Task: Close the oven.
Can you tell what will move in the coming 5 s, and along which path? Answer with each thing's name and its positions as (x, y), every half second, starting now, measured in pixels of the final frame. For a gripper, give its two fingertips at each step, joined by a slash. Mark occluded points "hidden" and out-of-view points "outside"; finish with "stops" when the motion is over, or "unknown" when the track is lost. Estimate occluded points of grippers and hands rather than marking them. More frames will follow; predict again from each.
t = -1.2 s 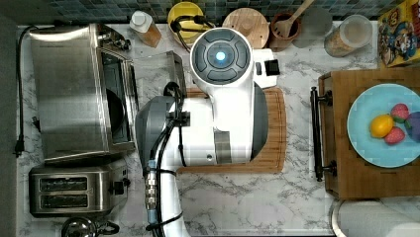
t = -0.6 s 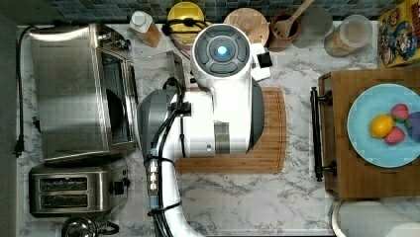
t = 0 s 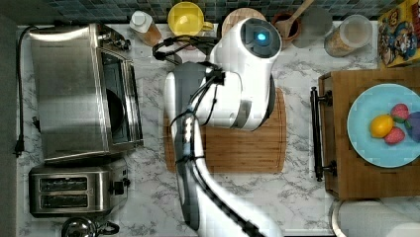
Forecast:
glass toaster oven door: (159, 100) (159, 100) (159, 100) (159, 100) (159, 100) (159, 100) (159, 100) (159, 99) (158, 99) (156, 99) (143, 99)
gripper: (204, 86)/(198, 86) (207, 93)/(202, 93) (214, 90)/(209, 90) (205, 87)/(200, 87) (201, 97)/(197, 97) (198, 103)/(194, 103) (189, 104)/(185, 104) (189, 104)/(184, 104) (187, 104)/(183, 104) (179, 102)/(174, 102) (158, 99)/(153, 101)

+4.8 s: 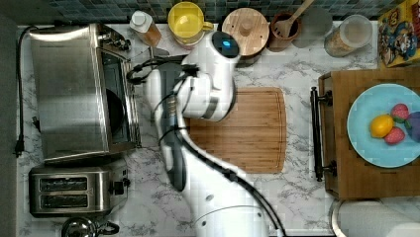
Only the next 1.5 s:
glass toaster oven door: (152, 98) (131, 99) (116, 102) (116, 102)
gripper: (168, 101)/(163, 102) (134, 100)/(128, 102) (106, 107)/(101, 108) (103, 84)/(97, 84)

